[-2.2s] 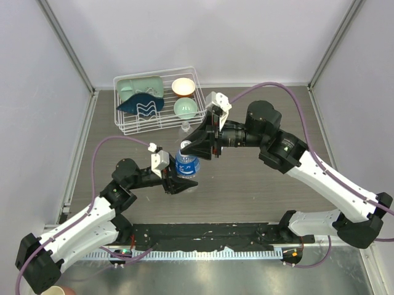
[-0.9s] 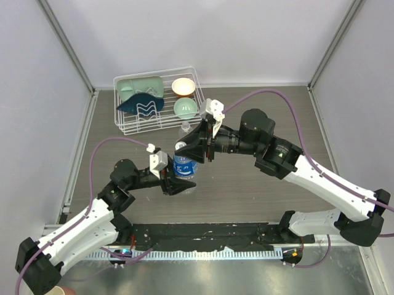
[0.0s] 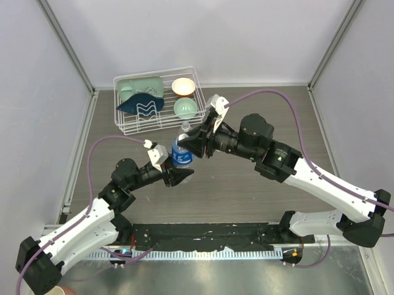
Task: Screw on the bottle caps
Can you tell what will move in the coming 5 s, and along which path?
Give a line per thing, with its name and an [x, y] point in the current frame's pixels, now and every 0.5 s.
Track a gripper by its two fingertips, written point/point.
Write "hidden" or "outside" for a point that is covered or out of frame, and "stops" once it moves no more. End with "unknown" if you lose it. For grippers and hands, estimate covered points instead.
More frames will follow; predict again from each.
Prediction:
blue-labelled water bottle: [182, 159] [182, 159] [182, 162] [183, 168] [184, 174] [185, 176] [185, 177] [185, 181] [185, 181] [184, 178] [182, 173]
white cap with printed top: [183, 138] [182, 138] [182, 141] [187, 151] [187, 158] [187, 162] [188, 163] hidden hidden hidden hidden
robot's left gripper: [188, 160]/[193, 168] [188, 161]/[192, 169] [190, 166]/[193, 175] [190, 170]/[192, 180] [190, 178]/[191, 188] [189, 179]/[190, 190] [189, 182]/[190, 193] [187, 186]/[188, 196] [186, 185]/[188, 195] [183, 183]/[185, 192] [181, 180]/[184, 189]
robot's right gripper: [179, 144]/[183, 137] [178, 141]/[183, 135] [178, 145]/[183, 139] [185, 158]/[188, 151] [182, 161]/[184, 153] [188, 168]/[190, 160] [186, 169]/[188, 161] [188, 173]/[191, 165] [189, 173]/[191, 165] [186, 170]/[190, 164] [185, 165]/[190, 159]

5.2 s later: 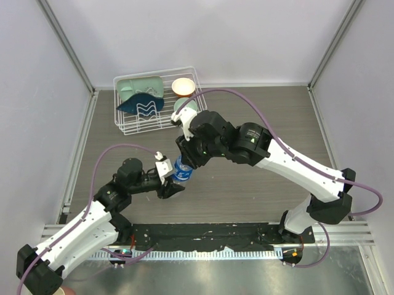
blue-labelled water bottle: [182, 172] [180, 166] [177, 164] [176, 160] [177, 163] [180, 176] stops
white cap with printed top: hidden hidden hidden [175, 143] [174, 144] [178, 154] [175, 157] [175, 157] [175, 156] stops
robot's left gripper: [181, 178]/[185, 187] [182, 169]/[186, 178] [182, 165]/[186, 174] [182, 160]/[186, 170] [186, 166]/[189, 176] [190, 182]/[189, 193] [191, 184]/[189, 195] [191, 184]/[189, 195] [191, 182]/[189, 194] stops
robot's right gripper: [184, 162]/[189, 156] [179, 156]/[186, 149] [176, 159]/[189, 145] [184, 151]/[197, 134] [189, 161]/[195, 136] [182, 156]/[180, 133] [175, 163]/[169, 148] [173, 164]/[167, 150] [172, 162]/[168, 152] [172, 163]/[167, 151] [170, 160]/[167, 151]

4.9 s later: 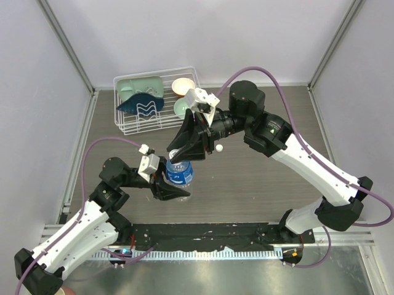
blue-labelled water bottle: [180, 176] [179, 170] [178, 159] [174, 155] [173, 153] [176, 161] [179, 184] stops
white cap with printed top: [174, 154] [173, 149] [173, 138] hidden hidden hidden [175, 167] stops
robot's left gripper: [191, 180]/[190, 192] [191, 176]/[191, 187] [186, 161]/[189, 170] [180, 160]/[185, 168] [179, 155]/[185, 163] [184, 164]/[188, 173] [190, 190]/[187, 201] stops
robot's right gripper: [171, 160]/[167, 151] [168, 155]/[166, 146] [167, 140]/[170, 132] [165, 135]/[172, 131] [161, 136]/[178, 127] [167, 141]/[183, 121] [187, 163]/[181, 139] [180, 169]/[171, 149] [173, 172]/[165, 156] [171, 175]/[165, 164] [173, 175]/[167, 163]

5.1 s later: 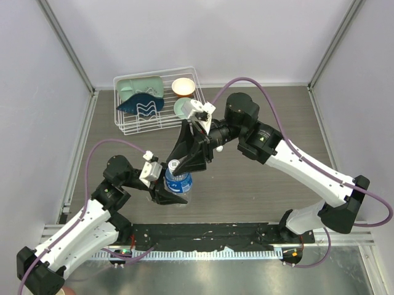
blue-labelled water bottle: [179, 183] [179, 179] [175, 164] hidden [174, 160] [176, 179] [177, 187] [176, 188] [176, 187] [176, 176] [173, 159]
robot's left gripper: [190, 189]/[187, 201] [190, 185]/[189, 196] [186, 167]/[189, 176] [180, 162]/[185, 170] [182, 161]/[187, 170] [189, 189]/[187, 200] [188, 197]/[184, 208] [188, 197]/[184, 208] [188, 196]/[184, 207] [188, 179]/[188, 190] [179, 162]/[183, 170]
robot's right gripper: [173, 174]/[167, 163] [170, 165]/[168, 157] [165, 147]/[169, 140] [164, 136]/[172, 132] [149, 147]/[167, 131] [179, 164]/[180, 141] [174, 178]/[168, 160] [167, 174]/[163, 161] [167, 174]/[164, 166] [166, 155]/[167, 147] [163, 136]/[170, 131]

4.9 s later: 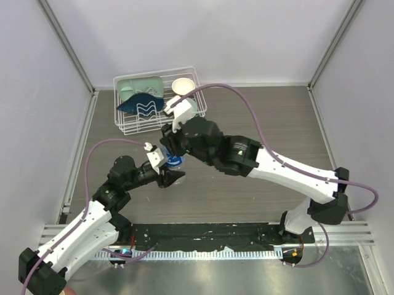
blue-labelled water bottle: [174, 159] [170, 153] [175, 173] [177, 189] [176, 190] [176, 186] [171, 176] [146, 157] [135, 155] [128, 155] [128, 155]
white cap with printed top: hidden hidden [177, 162] [175, 171] [172, 171] [170, 167] [169, 160] hidden hidden hidden hidden
robot's left gripper: [180, 163]/[185, 172] [170, 156]/[177, 163] [183, 174]/[186, 184] [186, 199]/[183, 209] [187, 196]/[183, 207] [187, 193]/[184, 204] [175, 171]/[180, 197] [104, 145]/[132, 158] [63, 152]/[95, 156] [83, 149]/[113, 155] [91, 145]/[120, 152]
robot's right gripper: [164, 138]/[171, 133] [157, 130]/[171, 124] [176, 135]/[184, 119] [173, 170]/[170, 153] [166, 181]/[162, 168] [165, 177]/[163, 169] [162, 165]/[162, 157] [133, 144]/[136, 137] [117, 141]/[122, 135] [118, 144]/[123, 138] [118, 148]/[128, 137]

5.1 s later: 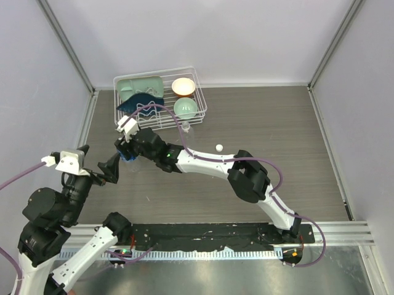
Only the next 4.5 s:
robot's left gripper: [91, 144]/[120, 151] [97, 131]/[127, 138] [158, 118]/[174, 127] [178, 122]/[196, 135] [216, 127]/[227, 136] [220, 138]/[227, 144] [218, 139]/[223, 144] [217, 140]/[222, 144] [217, 142]/[221, 146] [220, 151]/[220, 151]
robot's right gripper: [118, 148]/[128, 137] [118, 140]/[133, 123] [192, 128]/[192, 128] [218, 124]/[244, 118] [243, 125]/[267, 120] [244, 133]/[267, 127] [238, 139]/[261, 132] [242, 137]/[266, 131] [246, 136]/[268, 130] [248, 132]/[271, 127]

